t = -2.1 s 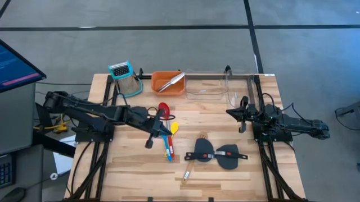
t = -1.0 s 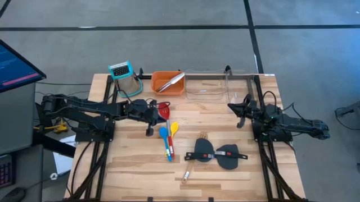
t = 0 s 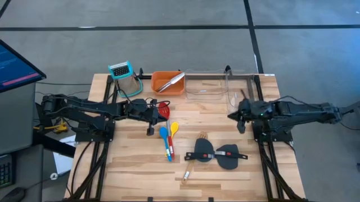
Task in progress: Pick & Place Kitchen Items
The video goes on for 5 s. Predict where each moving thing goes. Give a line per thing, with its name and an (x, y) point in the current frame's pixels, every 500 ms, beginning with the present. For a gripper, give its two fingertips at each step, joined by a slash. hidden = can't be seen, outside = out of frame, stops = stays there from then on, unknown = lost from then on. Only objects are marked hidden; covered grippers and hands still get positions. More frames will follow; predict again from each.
dark grey wide spatula: (218, 151) (218, 151) (218, 151) (218, 151) (219, 151) (219, 150) (219, 148) (216, 140) (213, 132) (212, 122) (211, 111)
dark grey curved spatula: (215, 153) (215, 153) (215, 153) (215, 153) (215, 153) (216, 153) (217, 150) (214, 140) (211, 133) (208, 123) (207, 123)
wooden slotted spoon: (194, 157) (194, 157) (194, 157) (194, 157) (194, 157) (194, 157) (195, 154) (197, 145) stops
robot's right gripper: (227, 117)/(227, 117) (227, 141)/(227, 141) (228, 155)/(228, 155) (230, 152)/(230, 152) (228, 155)/(230, 148) (229, 157)/(231, 148) (229, 153)/(230, 150) (227, 137)/(228, 135) (224, 128)/(225, 126) (220, 120)/(221, 118) (218, 113)/(219, 111)

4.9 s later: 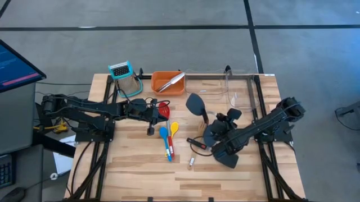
dark grey wide spatula: (210, 114) (213, 99) (228, 83) (234, 80) (240, 78) (241, 79) (239, 82) (238, 85) stops
robot's right gripper: (218, 115)/(220, 113) (220, 101)/(222, 99) (235, 89)/(237, 88) (243, 86)/(245, 85) (243, 85)/(246, 84) (244, 85)/(247, 84) (242, 88)/(244, 87) (237, 89)/(245, 85) (222, 91)/(229, 83) (224, 108)/(226, 105) (222, 121)/(222, 121)

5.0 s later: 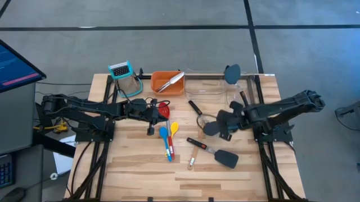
robot's right gripper: (222, 121)/(222, 121) (220, 125)/(220, 125) (216, 130)/(216, 130) (210, 125)/(210, 125) (203, 118)/(203, 118) (204, 115)/(204, 115) (204, 115)/(204, 115) (201, 114)/(201, 114) stops

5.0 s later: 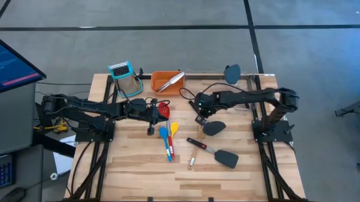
dark grey curved spatula: (207, 120) (207, 120) (207, 120) (207, 120) (207, 118) (206, 117) (205, 114) (212, 104) (229, 95) (242, 91) (251, 89)
robot's right gripper: (201, 113)/(201, 113) (202, 113)/(202, 113) (197, 114)/(201, 109) (197, 115)/(201, 110) (197, 114)/(200, 111) (197, 116)/(198, 114) (194, 114)/(195, 111) (200, 106)/(200, 103) (219, 94)/(220, 91) (243, 92)/(243, 89) (252, 91)/(251, 88)

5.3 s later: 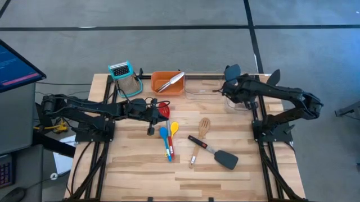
dark grey curved spatula: (256, 88) (256, 90) (253, 91) (255, 94) (255, 93) (252, 90) (252, 90) (252, 90) (255, 93) (258, 95) (259, 96)
robot's right gripper: (250, 91)/(249, 88) (248, 95)/(247, 92) (247, 99)/(246, 97) (244, 92)/(241, 84) (243, 91)/(243, 88) (247, 89)/(247, 88) (247, 98)/(251, 90) (247, 97)/(252, 93) (249, 99)/(255, 98) stops

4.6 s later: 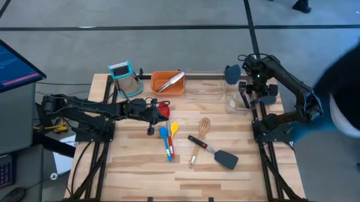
dark grey curved spatula: (259, 95) (259, 97) (258, 94) (256, 91) (255, 80) (251, 70) (242, 73) (240, 80) (240, 84) stops
robot's right gripper: (251, 98)/(257, 98) (253, 99)/(259, 100) (251, 105)/(257, 106) (255, 105)/(257, 105) (259, 95)/(262, 95) (253, 89)/(256, 89) (246, 90)/(248, 90) (241, 95)/(247, 93) (238, 100)/(247, 97) (240, 110)/(241, 110) (218, 111)/(218, 111)

